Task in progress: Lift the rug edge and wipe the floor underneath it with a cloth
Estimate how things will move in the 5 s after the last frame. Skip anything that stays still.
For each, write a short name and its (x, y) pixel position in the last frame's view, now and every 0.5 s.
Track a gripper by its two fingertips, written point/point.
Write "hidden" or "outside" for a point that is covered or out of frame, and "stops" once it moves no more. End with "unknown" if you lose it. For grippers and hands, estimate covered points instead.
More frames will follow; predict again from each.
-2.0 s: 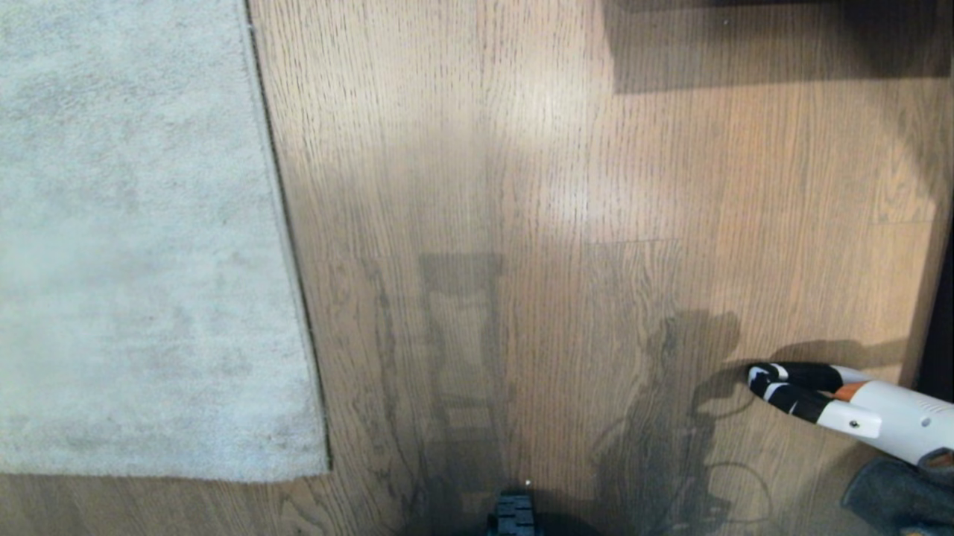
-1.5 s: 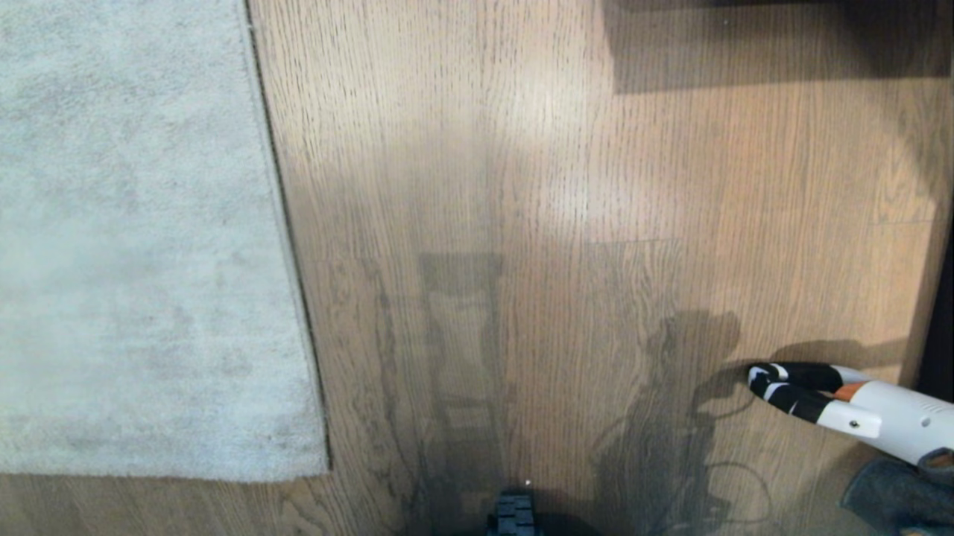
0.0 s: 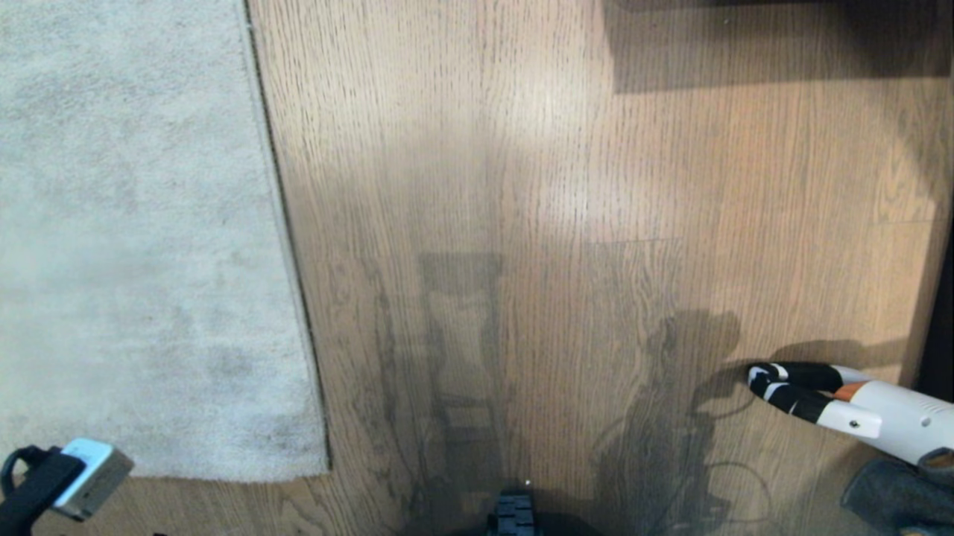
robot's left gripper: outside (252, 520)/(254, 520) (256, 511)/(259, 512) (301, 448)/(302, 449) (306, 445)/(308, 445) (302, 434)/(304, 434) (303, 433)/(305, 434) (298, 421)/(329, 428) (269, 402)/(326, 417) (249, 394)/(316, 413) (258, 388)/(327, 404)

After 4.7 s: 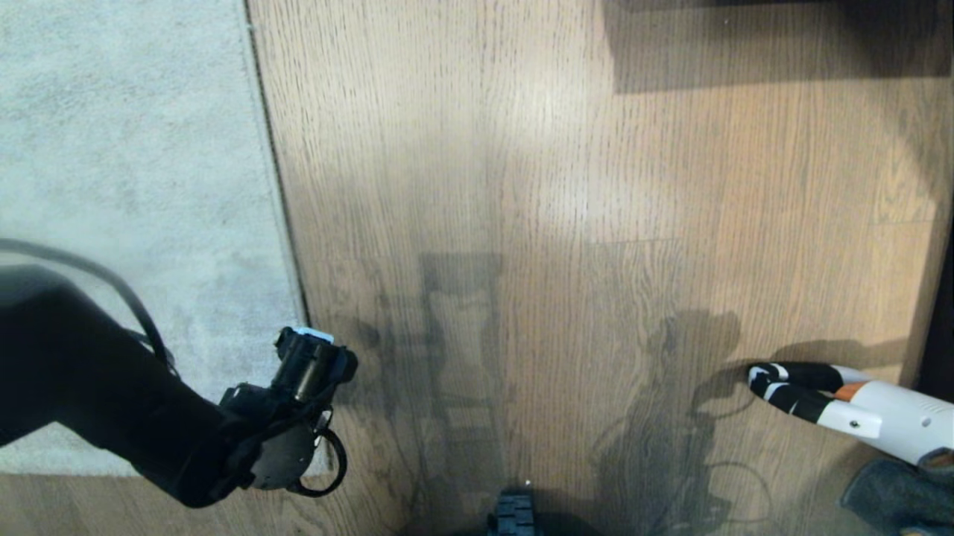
robot's left gripper: (255, 390)/(323, 407) (255, 385)/(324, 401) (242, 381)/(313, 396) (263, 373)/(332, 387) (274, 370)/(342, 384) (260, 371)/(328, 386) (241, 366)/(310, 380) (220, 341)/(293, 355) (209, 332)/(284, 344) (210, 372)/(286, 388) (207, 410)/(282, 431)

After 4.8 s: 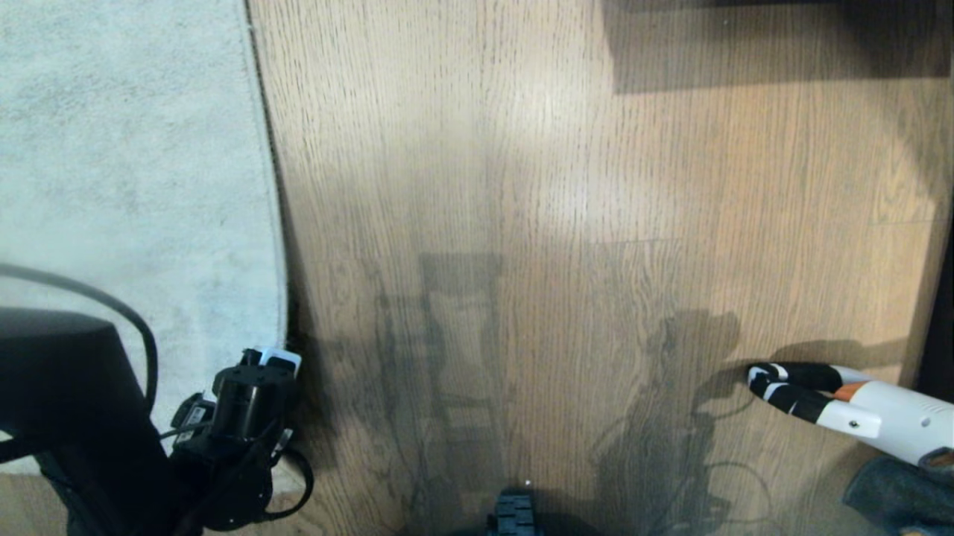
light gray rug: (139, 243) (137, 241) (136, 239) (136, 237) (137, 234) (136, 230) (134, 224) (134, 210) (134, 198) (132, 190) (130, 182)
robot's left gripper: (212, 395)/(286, 414) (200, 423)/(275, 444) (193, 441)/(271, 458) (204, 454)/(261, 469) (229, 450)/(235, 451) (223, 427)/(231, 428) (205, 401)/(213, 401) (164, 376)/(173, 376) (119, 358)/(130, 357) (76, 349)/(87, 347) (19, 343)/(32, 340)

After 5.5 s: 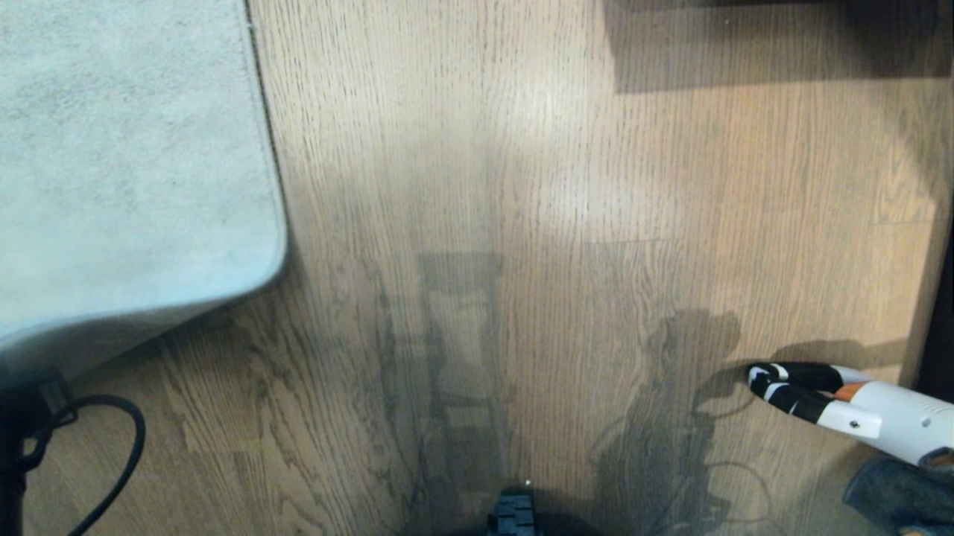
light gray rug: (128, 180) (128, 180) (128, 180) (128, 180) (129, 181) (133, 184) (153, 202) (170, 214) (173, 216) (161, 208) (146, 199)
robot's left gripper: (7, 340)/(21, 337) (14, 338)/(27, 334) (15, 338)/(28, 335) (19, 338)/(32, 335) (23, 338)/(36, 335) (28, 338)/(41, 334) (29, 337)/(42, 334) (28, 338)/(41, 334) (31, 338)/(44, 335) stops

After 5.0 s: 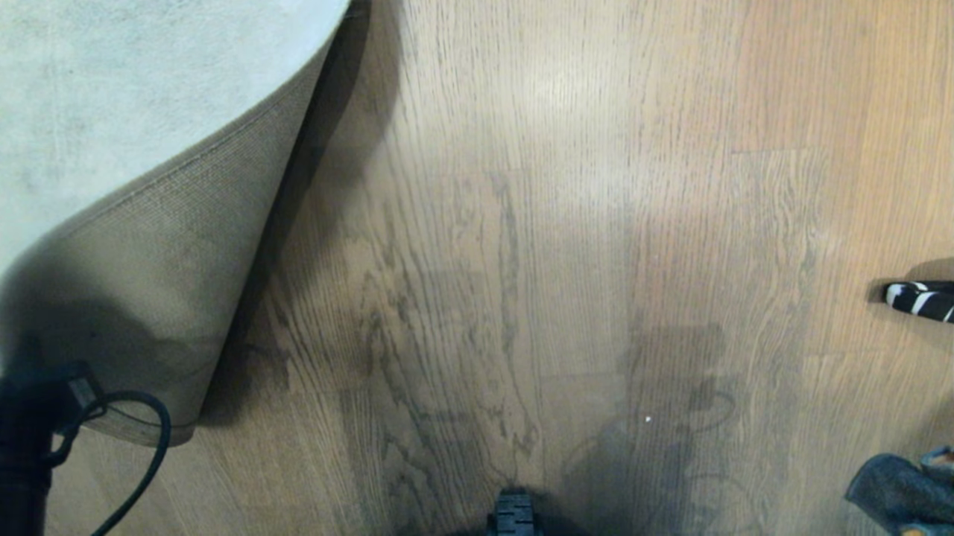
orange and gray cloth: (914, 499) (914, 499) (914, 500) (904, 486) (852, 479) (780, 455) (645, 388) (510, 362) (407, 420) (334, 453) (294, 459)
robot's left gripper: (37, 338)/(50, 335) (42, 339)/(54, 337) (52, 344)/(64, 342) (53, 344)/(65, 342) (59, 346)/(72, 344) (70, 349)/(82, 347) (80, 352)/(92, 350) (82, 353)/(94, 351) stops
robot's right gripper: outside outside outside outside (911, 518)/(913, 500) (809, 494)/(803, 474) (651, 377)/(654, 364) (512, 370)/(521, 358) (393, 439)/(407, 423) (346, 492)/(360, 475) (283, 472)/(298, 458)

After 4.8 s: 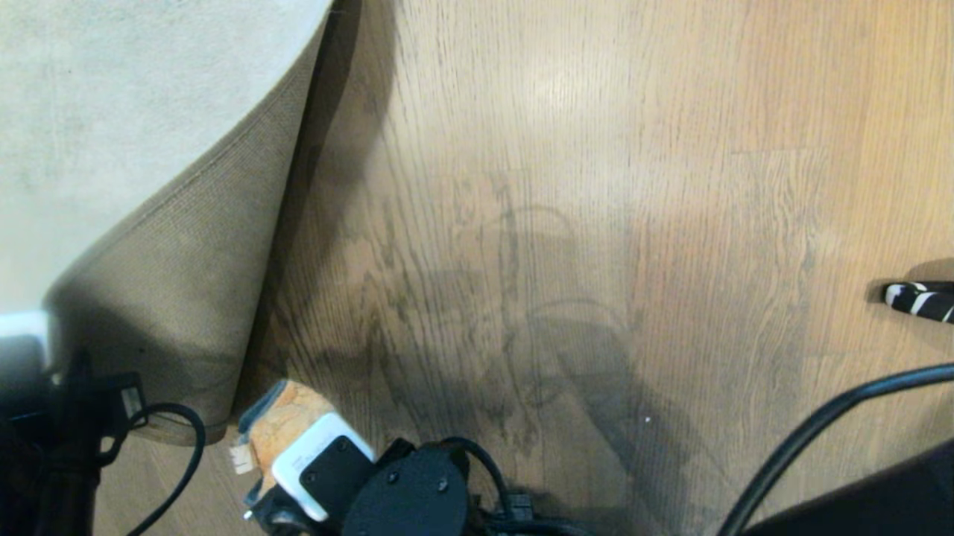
orange and gray cloth: (298, 454) (288, 467) (304, 434) (343, 375) (365, 334) (375, 304) (379, 309) (319, 409) (324, 421) (351, 379) (375, 330)
robot's right gripper: (301, 476)/(316, 461) (280, 485)/(295, 472) (299, 458)/(311, 448) (348, 383)/(358, 377) (389, 336)/(398, 330) (425, 296)/(434, 292) (405, 321)/(415, 315) (326, 423)/(337, 414) (323, 450)/(333, 440) (365, 385)/(375, 379) (408, 329)/(418, 324)

